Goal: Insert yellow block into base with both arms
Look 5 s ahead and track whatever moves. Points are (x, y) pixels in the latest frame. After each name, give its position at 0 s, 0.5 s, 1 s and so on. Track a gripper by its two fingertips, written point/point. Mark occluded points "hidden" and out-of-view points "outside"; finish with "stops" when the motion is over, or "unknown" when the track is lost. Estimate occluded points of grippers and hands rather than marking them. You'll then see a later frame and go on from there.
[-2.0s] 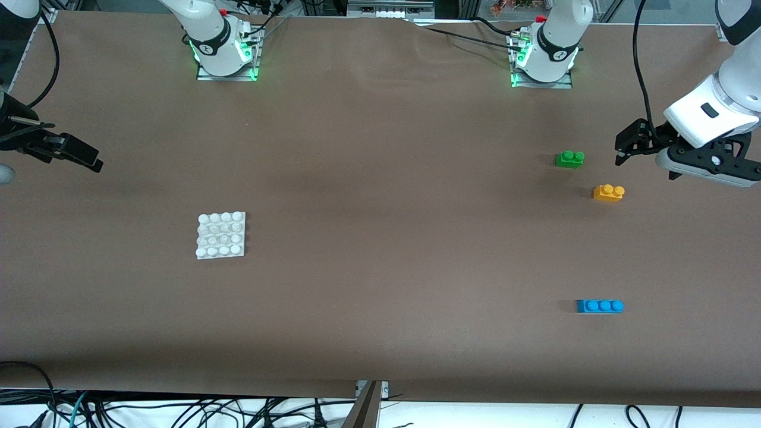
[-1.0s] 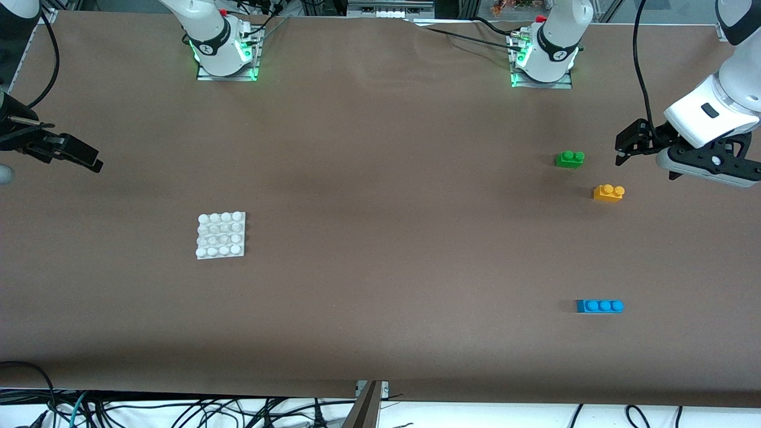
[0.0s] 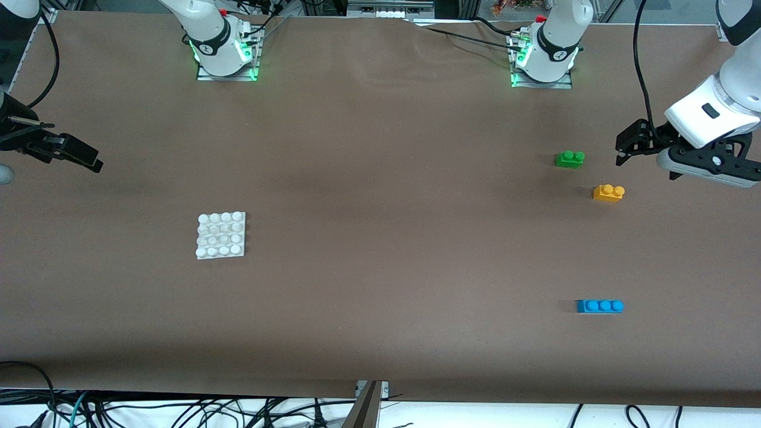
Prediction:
robot's right gripper: (53, 159)/(98, 168) (53, 159)/(98, 168) (53, 159)/(98, 168) (54, 159)/(98, 168) (97, 183)/(140, 188) (145, 229)/(181, 232) (163, 231)/(195, 231) (177, 229)/(205, 229) (185, 230)/(213, 229) (187, 234)/(215, 233) (189, 235)/(217, 234)

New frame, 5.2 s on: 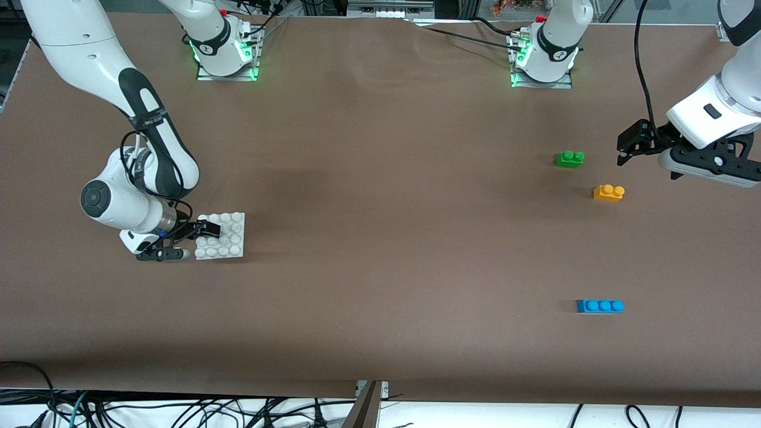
white studded base: (221, 235) (221, 237) (224, 237) (228, 237) (236, 237) (251, 239) (269, 239) (281, 238) (292, 238) (307, 238) (323, 237)
robot's right gripper: (192, 236)/(217, 235) (197, 237)/(216, 236) (198, 237)/(217, 236) (206, 238)/(224, 236) (213, 238)/(231, 236) (228, 238)/(246, 237) (247, 239)/(266, 238) (259, 237)/(278, 236) (270, 237)/(289, 237) (283, 237)/(302, 236) (303, 235)/(321, 235)

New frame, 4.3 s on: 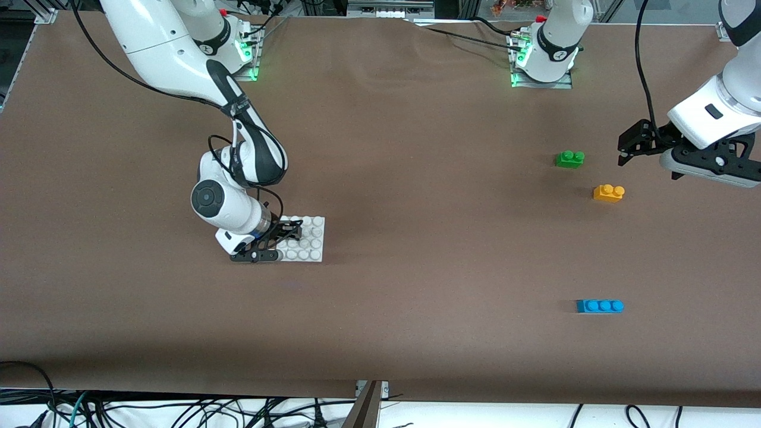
white studded base: (301, 239) (317, 238) (334, 236) (349, 235) (362, 233) (375, 231) (388, 229) (398, 226) stops
robot's right gripper: (277, 238)/(296, 237) (297, 235)/(316, 235) (312, 235)/(331, 234) (328, 234)/(347, 233) (343, 231)/(362, 230) (354, 230)/(373, 229) (365, 226)/(384, 226) (377, 224)/(396, 224) (380, 223)/(399, 223) (374, 224)/(403, 224) (352, 230)/(382, 228)

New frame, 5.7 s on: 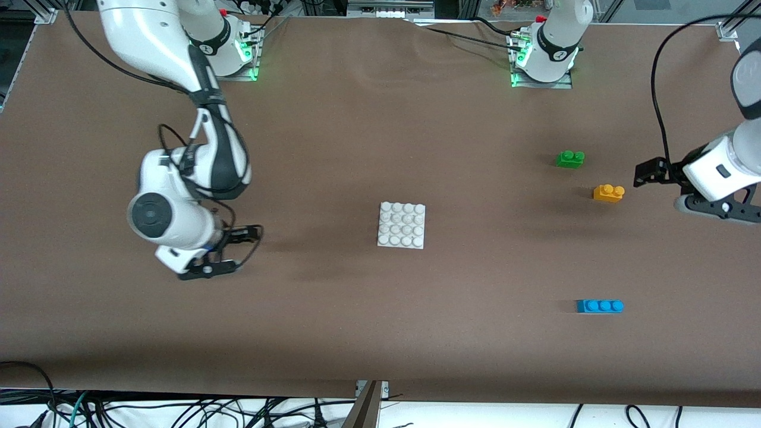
yellow block: (609, 193) (609, 193) (609, 193) (609, 193) (609, 193) (609, 193) (609, 193) (615, 192) (584, 189) (536, 188) hidden
robot's left gripper: (638, 183)/(682, 191) (630, 193)/(668, 200) (606, 188)/(638, 196) (597, 185)/(627, 195) (600, 184)/(631, 195) (597, 187)/(624, 196) (604, 188)/(624, 194) (610, 187)/(631, 194) (603, 186)/(627, 196) (507, 181)/(531, 190) (428, 194)/(450, 200)
robot's right gripper: (216, 244)/(250, 239) (159, 240)/(195, 236) (124, 194)/(165, 196) (59, 139)/(103, 145) (58, 154)/(100, 160) stops

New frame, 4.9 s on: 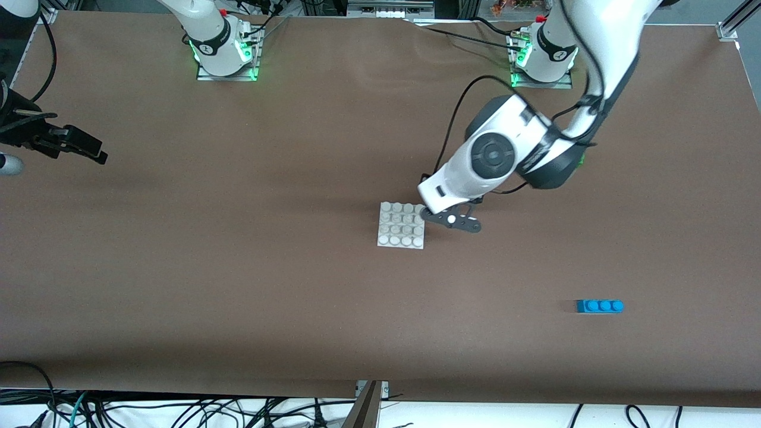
robot's left gripper: (432, 192)/(455, 198) (395, 207)/(416, 211) (391, 212)/(412, 215) stops

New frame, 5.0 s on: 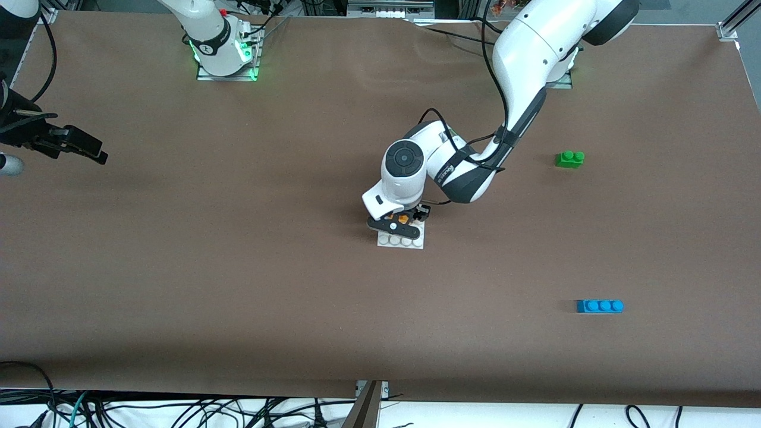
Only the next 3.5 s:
robot's left gripper: (390, 213)/(411, 219) (392, 212)/(412, 217) (387, 209)/(416, 217) (392, 199)/(426, 206) (462, 200)/(505, 199) (540, 183)/(587, 182) (597, 171)/(643, 170) (597, 163)/(642, 162)

